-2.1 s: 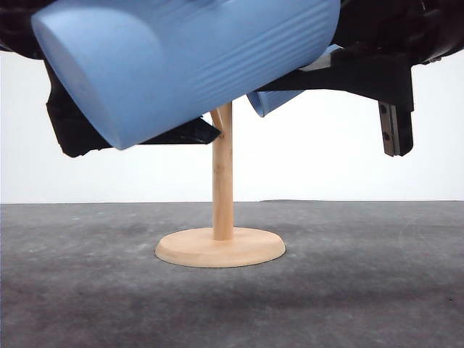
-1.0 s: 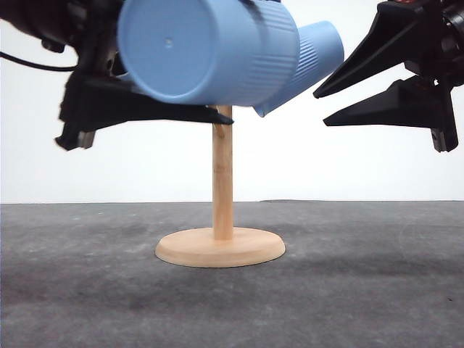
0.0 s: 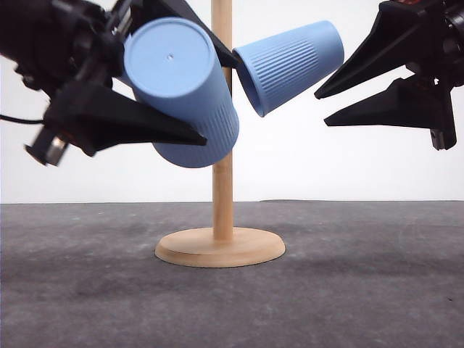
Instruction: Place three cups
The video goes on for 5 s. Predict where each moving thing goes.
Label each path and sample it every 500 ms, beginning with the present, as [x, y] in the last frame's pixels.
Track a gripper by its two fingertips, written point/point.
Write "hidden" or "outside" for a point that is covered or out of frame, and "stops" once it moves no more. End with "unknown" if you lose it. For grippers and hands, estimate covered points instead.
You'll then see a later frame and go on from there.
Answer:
blue ribbed cup: [183, 93] [203, 125] [209, 129] [212, 133] stops
robot's left gripper: [216, 126]/[233, 81] [234, 155]/[244, 114] [233, 171]/[249, 106] [216, 139]/[237, 67] [56, 145]/[101, 87] outside outside outside outside outside outside
robot's right gripper: [311, 95]/[317, 114] [311, 96]/[318, 115] [313, 99]/[320, 119] [314, 105]/[322, 123] [343, 136]/[365, 160] [413, 139]/[425, 145] [413, 138]/[414, 139] [413, 138]/[414, 139] [413, 138]/[414, 138] [412, 137]/[413, 137] [456, 116]/[457, 116]

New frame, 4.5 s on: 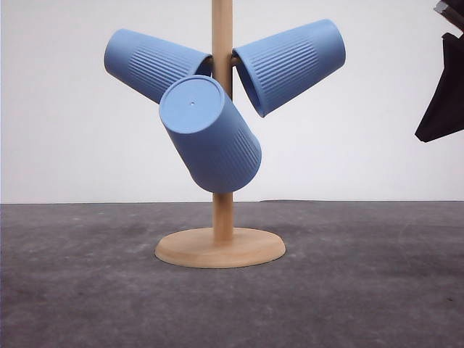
robot's right gripper: [412, 137]/[413, 137] [456, 116]/[457, 116] outside outside stops

